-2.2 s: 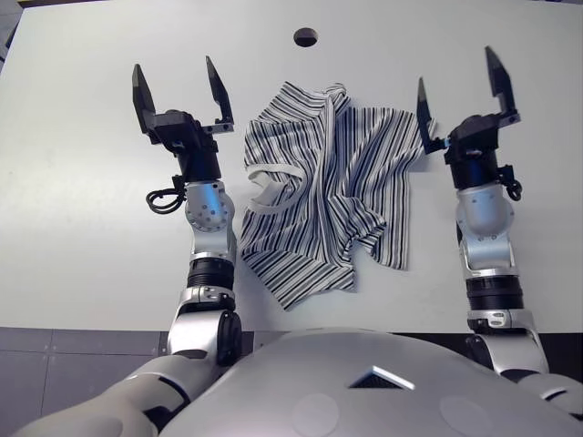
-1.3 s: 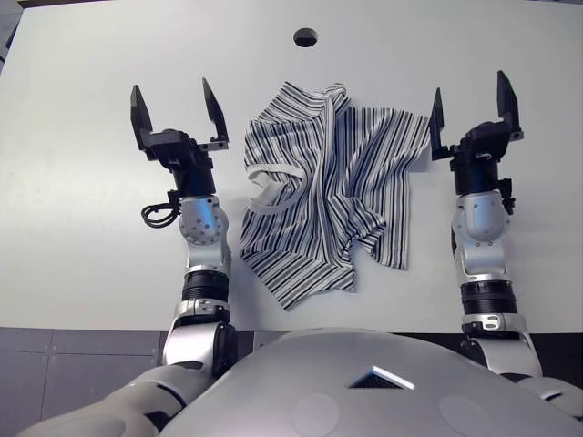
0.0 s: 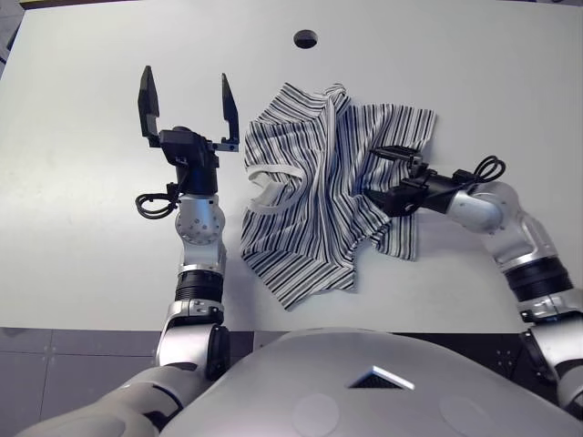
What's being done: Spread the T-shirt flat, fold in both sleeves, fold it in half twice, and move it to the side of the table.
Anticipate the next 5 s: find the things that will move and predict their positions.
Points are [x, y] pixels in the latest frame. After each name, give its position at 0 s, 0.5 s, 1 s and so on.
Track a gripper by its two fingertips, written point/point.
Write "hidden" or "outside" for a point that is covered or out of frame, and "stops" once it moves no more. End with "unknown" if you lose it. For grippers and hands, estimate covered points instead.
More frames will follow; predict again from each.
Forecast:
black and white striped T-shirt: [332, 185] [356, 164] [371, 152] [350, 180] [346, 186] [347, 171] [351, 159] [353, 157] [357, 159] [379, 172] [392, 183]
left gripper: [148, 65]/[224, 73] [162, 48]/[234, 70] [168, 30]/[238, 61] [136, 5]/[217, 26] [136, 0]/[215, 28] [170, 17]/[240, 52] [180, 23]/[247, 58] [168, 17]/[237, 51] [157, 10]/[228, 43] [211, 5]/[268, 46] [329, 33]/[348, 85]
right gripper: [363, 190]/[369, 150] [403, 141]/[425, 91] [420, 118]/[447, 64] [343, 200]/[339, 163] [394, 127]/[414, 75] [412, 112]/[429, 64] [405, 69]/[434, 14] [357, 146]/[368, 101] [326, 238]/[316, 205] [382, 232]/[382, 191] [385, 182]/[412, 121]

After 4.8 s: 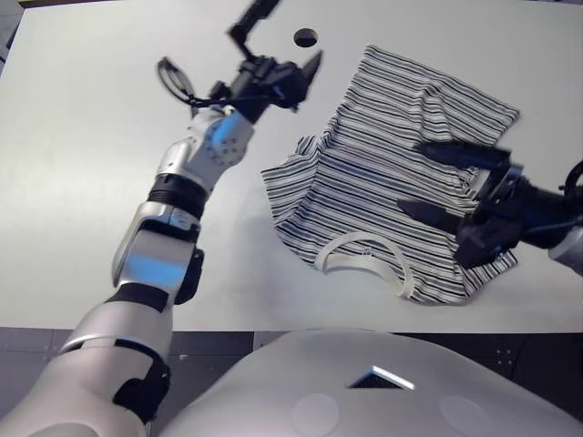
black and white striped T-shirt: [392, 183] [392, 183] [344, 155] [325, 174] [333, 197] [333, 197] [333, 197] [333, 197] [333, 197] [339, 195] [344, 194]
left gripper: [285, 0]/[322, 50] [394, 82]/[387, 137] [310, 64]/[314, 118] [248, 86]/[276, 130] [169, 28]/[233, 81] [182, 128]/[216, 176] [192, 200]/[203, 242] [213, 205]/[214, 230] [212, 217]/[211, 225] [246, 213]/[245, 221] [280, 208]/[278, 217]
right gripper: [397, 203]/[413, 147] [367, 149]/[410, 82] [369, 157]/[404, 96] [376, 252]/[373, 216] [375, 297]/[366, 264] [383, 182]/[405, 128] [391, 95]/[438, 24] [394, 113]/[437, 49] [395, 123]/[440, 61] [412, 127]/[460, 69] [429, 131]/[480, 77]

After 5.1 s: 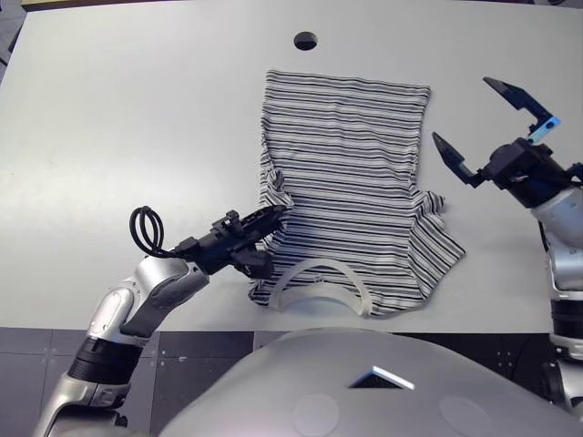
black and white striped T-shirt: [345, 194] [344, 195] [344, 195] [344, 195] [344, 195] [343, 194] [339, 192] [334, 190] stops
left gripper: [287, 208]/[285, 217] [269, 178]/[277, 202] [255, 156]/[271, 184] [243, 136]/[266, 166] [242, 133]/[268, 164] [240, 134]/[267, 164] [243, 143]/[270, 173] [243, 155]/[269, 188] [232, 199]/[244, 237] [245, 251]/[237, 288] [270, 262]/[261, 290]
right gripper: [433, 132]/[484, 78] [479, 244]/[496, 200] [474, 261]/[480, 225] [456, 256]/[458, 226] [453, 245]/[451, 236] [446, 229]/[442, 221] [399, 229]/[396, 219] [380, 229]/[378, 210] [398, 260]/[394, 231] [408, 304]/[391, 276] [389, 301]/[374, 278]

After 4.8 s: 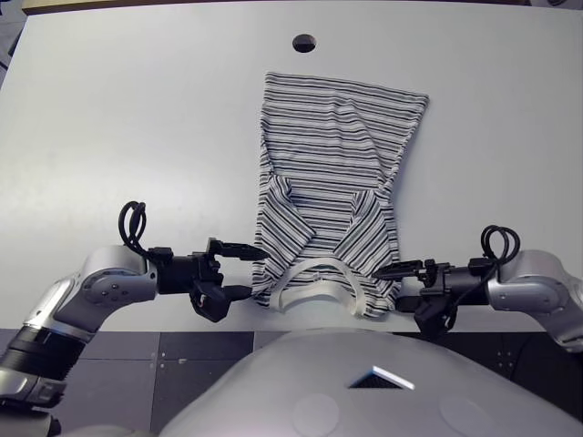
black and white striped T-shirt: [332, 189] [332, 189] [332, 204] [332, 218] [332, 181] [332, 144] [332, 130] [332, 128] [318, 170] [284, 213] [289, 210]
left gripper: [271, 256]/[259, 291] [270, 270]/[263, 287] [269, 294]/[265, 305] [269, 317]/[266, 322] [268, 215]/[268, 220] [268, 114]/[271, 119] [258, 87]/[275, 101] [193, 91]/[231, 106] [128, 96]/[177, 100] [94, 105]/[144, 103] [108, 93]/[160, 96]
right gripper: [390, 303]/[371, 276] [388, 297]/[378, 281] [399, 303]/[392, 291] [410, 309]/[406, 301] [405, 206]/[404, 200] [399, 104]/[402, 98] [397, 87]/[411, 64] [386, 106]/[401, 72] [350, 207]/[349, 180] [260, 245]/[246, 221] [296, 150]/[294, 108]

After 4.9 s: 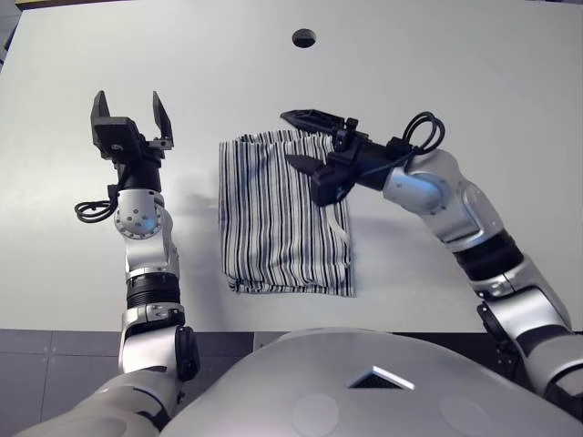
black and white striped T-shirt: [284, 213] [309, 197] [329, 185] [329, 185] [329, 186] [328, 189] [326, 192] [322, 190] [322, 168] [322, 154] [327, 142]
left gripper: [101, 90]/[154, 90] [135, 103]/[183, 121] [171, 122]/[213, 155] [222, 166]/[242, 194] [272, 211]/[271, 234] [287, 234]/[283, 247] [284, 238]/[282, 244] [271, 214]/[272, 221] [266, 163]/[269, 170] [257, 119]/[272, 131] [217, 101]/[247, 105]
right gripper: [285, 157]/[281, 115] [337, 124]/[349, 81] [378, 112]/[400, 69] [374, 178]/[380, 146] [371, 245]/[361, 223] [370, 253]/[361, 240] [369, 242]/[364, 233] [368, 213]/[365, 205] [373, 149]/[376, 141] [371, 112]/[389, 94] [351, 107]/[380, 81]

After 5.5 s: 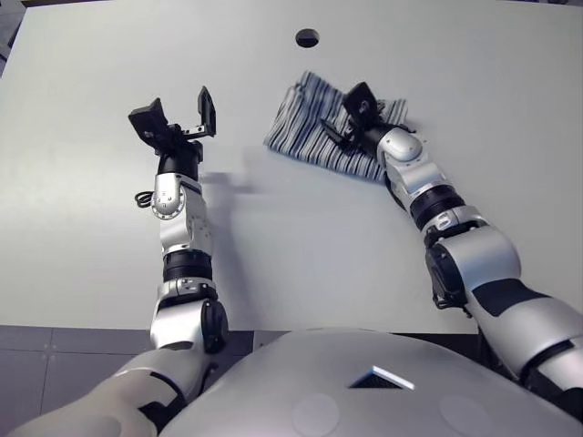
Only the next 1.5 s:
black and white striped T-shirt: [335, 130] [428, 123] [502, 117] [501, 119]
left gripper: [158, 98]/[204, 86] [140, 91]/[199, 76] [134, 86]/[202, 71] [169, 91]/[228, 81]
right gripper: [321, 119]/[356, 86] [345, 73]/[390, 47] [371, 45]/[420, 27] [392, 80]/[435, 74]

